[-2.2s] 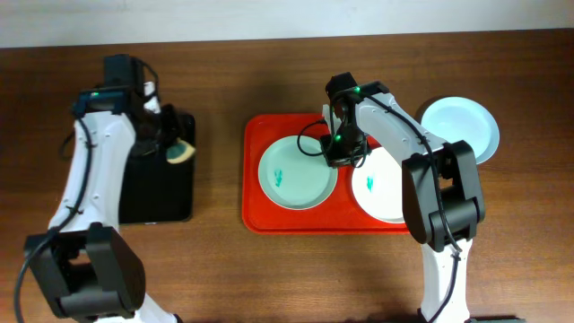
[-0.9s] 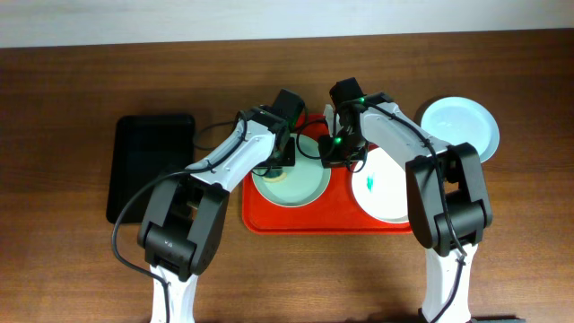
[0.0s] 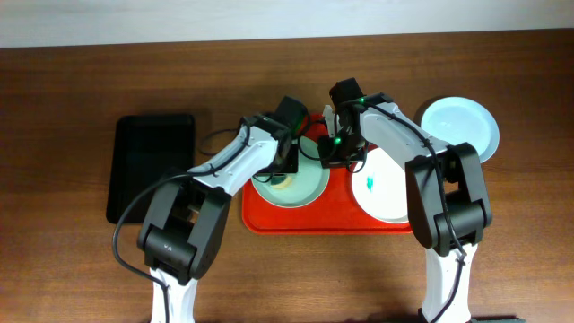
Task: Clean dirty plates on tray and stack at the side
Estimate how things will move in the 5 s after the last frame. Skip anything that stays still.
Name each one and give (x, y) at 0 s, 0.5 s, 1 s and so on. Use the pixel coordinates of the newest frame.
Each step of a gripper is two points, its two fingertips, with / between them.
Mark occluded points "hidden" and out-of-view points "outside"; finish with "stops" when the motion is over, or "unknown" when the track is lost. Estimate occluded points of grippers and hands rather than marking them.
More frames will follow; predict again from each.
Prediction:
green and yellow sponge: (281, 179) (259, 157) (186, 155) (157, 160) stops
pale green plate: (291, 171) (286, 171) (310, 147) (325, 128) (326, 128) (366, 129) (436, 124) (464, 126) (460, 129) stops
robot's left gripper: (275, 169)/(275, 169) (253, 145)/(253, 145) (181, 139)/(181, 139) (146, 153)/(146, 153) stops
robot's right gripper: (324, 166)/(324, 166) (322, 168)/(322, 168) (346, 133)/(346, 133) (333, 108)/(334, 108) (330, 118)/(330, 118) (448, 107)/(448, 107) (500, 132)/(500, 132) (488, 135)/(505, 149) (419, 157)/(448, 160) (416, 185)/(441, 185) (432, 179)/(432, 179)

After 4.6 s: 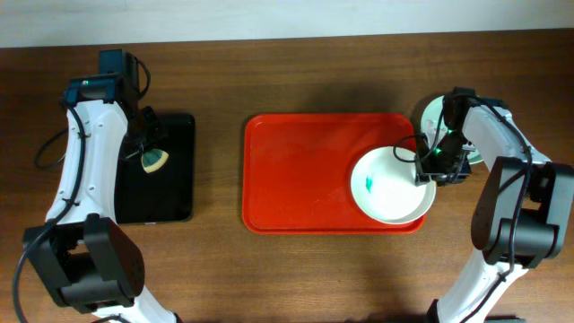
green and yellow sponge: (153, 159) (153, 159) (160, 154) (223, 158) (283, 162) (309, 171) hidden (302, 163) (276, 163) (191, 153) (162, 172)
white plate: (393, 185) (394, 173) (326, 171) (312, 172) (310, 167) stops
robot's left gripper: (146, 150)/(146, 150) (146, 150)/(146, 150) (156, 144)/(156, 144) (221, 146)/(221, 146) (283, 148)/(283, 148) (308, 160)/(308, 160) (268, 155)/(268, 155) (304, 152)/(304, 152) (268, 151)/(268, 151) (185, 139)/(185, 139) (155, 165)/(158, 163)
robot's right gripper: (418, 184)/(436, 184) (431, 168)/(431, 168) (359, 168)/(359, 168) (342, 166)/(348, 166) (344, 164)/(344, 164) stops

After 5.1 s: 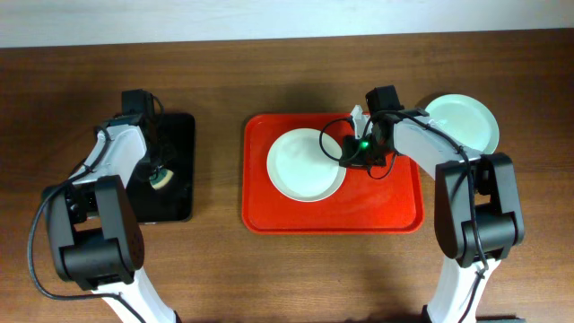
white plate: (307, 164) (308, 156) (310, 147) (311, 138) (361, 112) (467, 115) (463, 124) stops
robot's left gripper: (149, 173)/(164, 163) (128, 151)/(164, 126) stops
robot's right gripper: (341, 163)/(341, 163) (355, 145)/(355, 145) (334, 113)/(334, 113) (313, 117)/(313, 116) (404, 107)/(405, 107) (499, 138)/(499, 138) (485, 134)/(510, 156) (482, 119)/(520, 145) (384, 158)/(430, 156) (382, 170)/(428, 168) (400, 193)/(450, 182)

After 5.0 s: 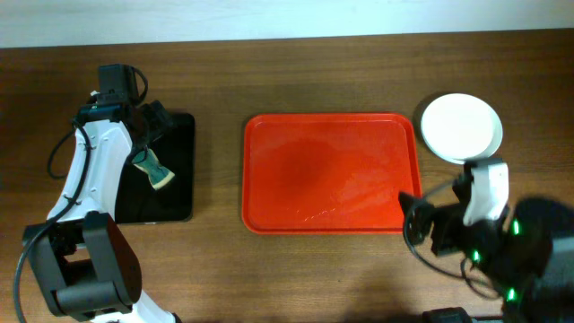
robot's left gripper: (128, 150)/(164, 125) (128, 150)/(164, 125) (128, 150)/(164, 125) (128, 150)/(164, 125) (128, 150)/(164, 125) (128, 150)/(164, 125) (128, 150)/(164, 125) (128, 150)/(164, 125) (116, 147)/(156, 123) (138, 182)/(185, 178) (150, 202)/(198, 206)
robot's right gripper: (400, 193)/(450, 182) (401, 199)/(450, 188) (409, 190)/(458, 183) (411, 187)/(460, 186) (405, 195)/(453, 193) stops

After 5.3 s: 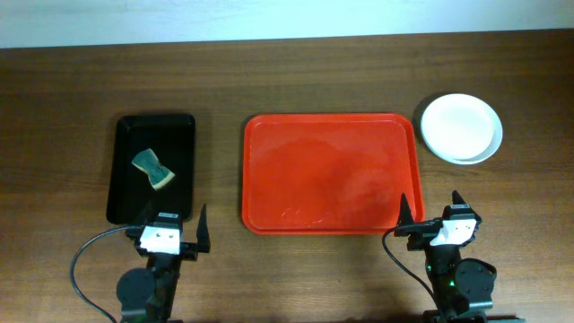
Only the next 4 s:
robot's left gripper: (153, 201)/(202, 205) (144, 204)/(194, 204) (133, 209)/(182, 202) stops

